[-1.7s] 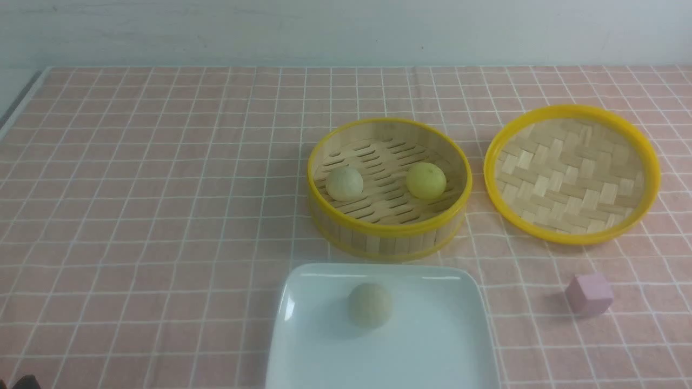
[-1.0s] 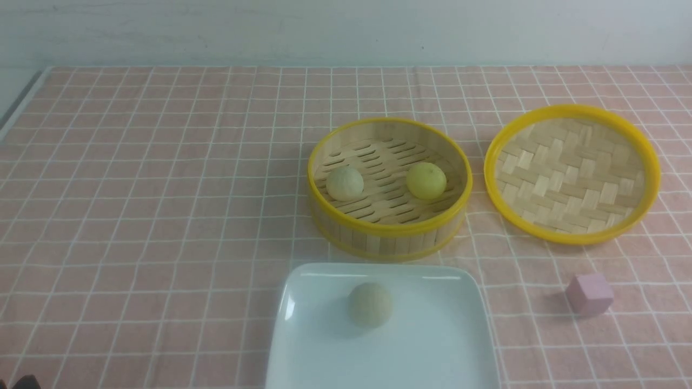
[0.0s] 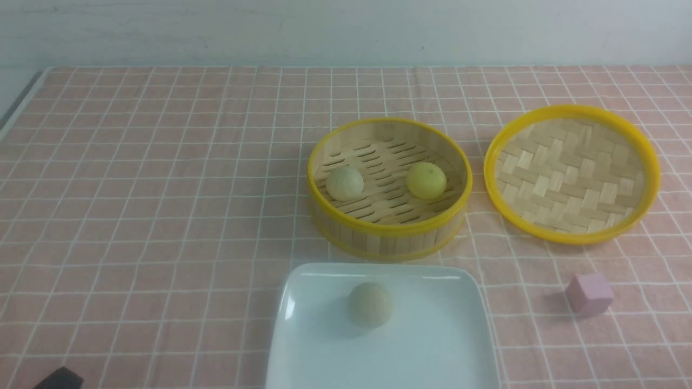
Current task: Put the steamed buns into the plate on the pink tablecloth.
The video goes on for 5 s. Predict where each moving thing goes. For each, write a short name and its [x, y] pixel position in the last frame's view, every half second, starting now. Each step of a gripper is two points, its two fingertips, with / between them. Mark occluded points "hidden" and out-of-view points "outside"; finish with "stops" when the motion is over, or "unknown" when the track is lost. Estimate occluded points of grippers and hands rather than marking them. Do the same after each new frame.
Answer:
yellow steamed bun: [426, 180] [426, 180] [426, 180] [426, 180] [426, 180] [427, 182] [440, 184] [450, 254] [443, 357] stops
robot's left gripper: outside/[65, 382] [58, 385]/[64, 368] [5, 320]/[6, 319] outside outside [92, 381]/[99, 378] [91, 379]/[100, 374] [86, 379]/[97, 375] [81, 379]/[94, 374] outside [215, 334]/[215, 334]
robot's right gripper: outside outside outside [580, 367]/[581, 367] [477, 202]/[494, 204] [433, 171]/[453, 164] [445, 180]/[446, 179] [453, 288]/[454, 287] [440, 360]/[464, 342] [605, 296]/[608, 293] [681, 360]/[681, 359]

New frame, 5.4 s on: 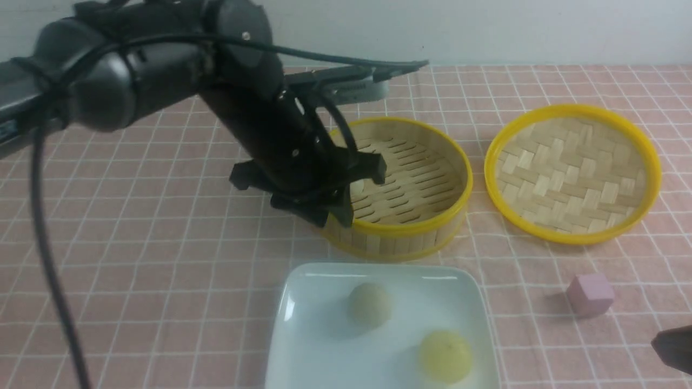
white steamed bun: hidden [345, 183] [362, 165] [297, 202] [284, 257] [310, 314] [312, 317] stops
robot's left gripper: [328, 225]/[350, 225] [336, 167]/[361, 172] [362, 154]/[365, 154] [259, 15]/[263, 15] [295, 281]/[298, 281] [304, 310]/[326, 307] [308, 297]/[347, 292] [312, 291]/[351, 287] [315, 288]/[350, 284] [318, 286]/[348, 283] [329, 267]/[351, 265]
robot's right gripper: [664, 349]/[665, 348] [659, 351]/[660, 349] [658, 350]/[660, 348] [657, 351]/[660, 347] [656, 353]/[660, 348] [657, 357]/[662, 351] outside [691, 272]/[691, 272] [689, 279]/[690, 279] outside outside

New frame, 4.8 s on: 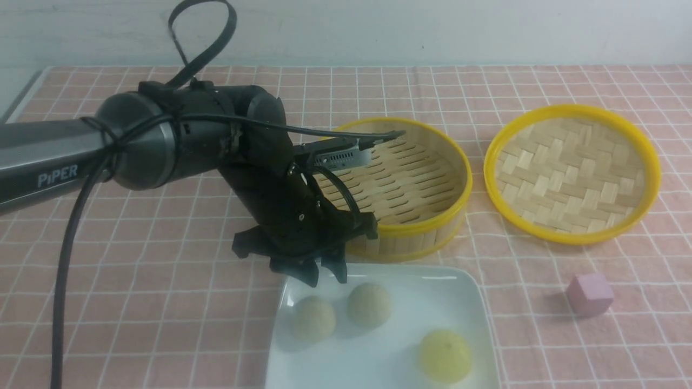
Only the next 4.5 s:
robot's left gripper: [322, 280]/[349, 276] [337, 233]/[355, 232] [278, 87]/[283, 88] [117, 175]/[119, 175] [116, 227]/[119, 227] [122, 256]/[126, 256] [29, 293]/[36, 292] outside outside outside

